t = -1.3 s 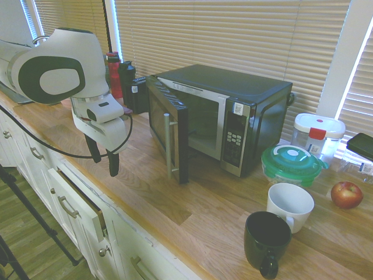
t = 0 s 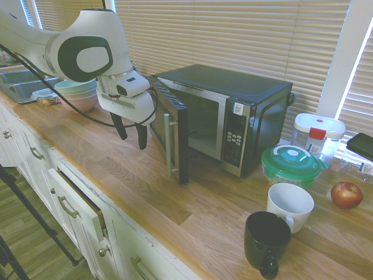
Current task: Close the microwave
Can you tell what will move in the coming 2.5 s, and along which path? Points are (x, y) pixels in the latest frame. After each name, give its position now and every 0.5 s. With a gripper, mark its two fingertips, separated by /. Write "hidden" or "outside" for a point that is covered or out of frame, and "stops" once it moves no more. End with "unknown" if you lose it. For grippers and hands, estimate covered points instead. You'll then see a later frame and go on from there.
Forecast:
black microwave door: (167, 128) (174, 126) (180, 124) (185, 123) stops
gripper: (144, 146)/(127, 138) (162, 134)/(144, 127) (182, 124)/(164, 118) (194, 122)/(177, 116) (195, 119)/(177, 114) (183, 127)/(165, 122)

